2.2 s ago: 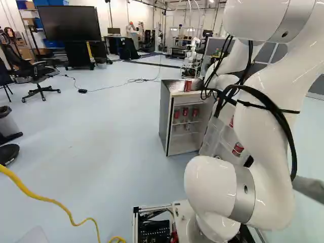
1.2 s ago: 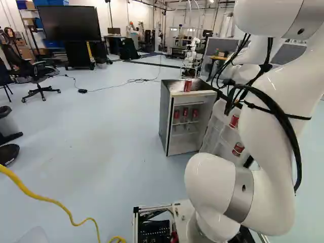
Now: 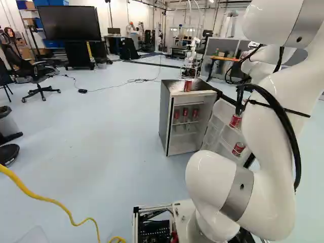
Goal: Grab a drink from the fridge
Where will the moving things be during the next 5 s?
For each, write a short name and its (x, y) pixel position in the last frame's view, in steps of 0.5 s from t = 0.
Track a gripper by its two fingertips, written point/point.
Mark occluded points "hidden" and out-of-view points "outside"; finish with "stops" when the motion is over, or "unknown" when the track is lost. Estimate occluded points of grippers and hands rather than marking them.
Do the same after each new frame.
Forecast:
mini fridge door: (230, 135) (230, 135) (230, 135) (230, 135) (230, 135) (230, 135) (229, 135) (227, 135) (224, 136) (221, 136) (218, 136)
robot's right gripper: (239, 95)/(256, 107) (244, 95)/(261, 108) (246, 99)/(262, 112) (248, 104)/(263, 116) (247, 108)/(262, 121) (242, 112)/(257, 125) (240, 113)/(255, 126) (239, 114)/(254, 127) (237, 115)/(253, 128) (235, 117)/(250, 130) (232, 118)/(248, 132)

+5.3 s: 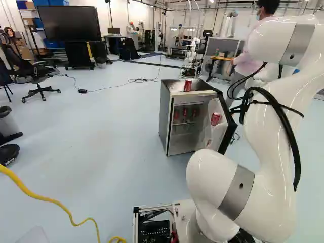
mini fridge door: (216, 137) (210, 137) (205, 137) (201, 136) (199, 136) (197, 135) (195, 135) (193, 133) (192, 131) (192, 129) (191, 128)
robot's right gripper: (229, 119)/(245, 134) (225, 121)/(241, 136) (220, 124)/(237, 138) (214, 126)/(232, 141) (208, 129)/(226, 144) (201, 129)/(220, 144) (194, 127)/(213, 139) (189, 120)/(206, 131) (184, 115)/(201, 124) (181, 112)/(198, 120) (178, 108)/(195, 116)

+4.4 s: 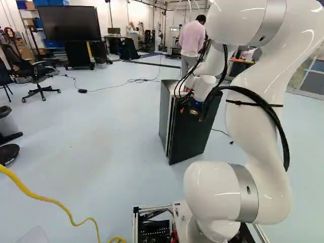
robot's right gripper: (182, 112)/(198, 121) (179, 109)/(196, 117) (177, 106)/(193, 113) (174, 103)/(190, 110) (175, 105)/(191, 111) (178, 104)/(195, 111) (182, 97)/(199, 104) (182, 91)/(199, 95) (178, 89)/(195, 91) stops

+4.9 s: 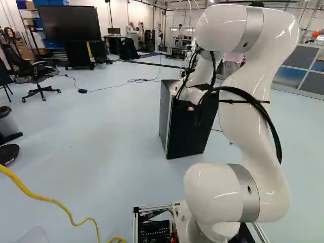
robot's right gripper: (179, 88)/(196, 90) (178, 88)/(194, 89) (178, 87)/(194, 88) (178, 86)/(194, 88) (182, 86)/(190, 87) (184, 82)/(189, 82) (184, 78)/(190, 78) (184, 77)/(190, 78) (183, 78)/(189, 79) (181, 80)/(187, 80) (178, 85)/(185, 85)

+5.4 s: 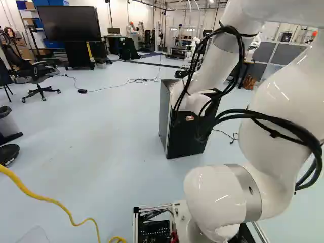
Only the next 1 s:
robot's right gripper: (176, 91)/(183, 91) (175, 99)/(182, 99) (174, 105)/(182, 105)

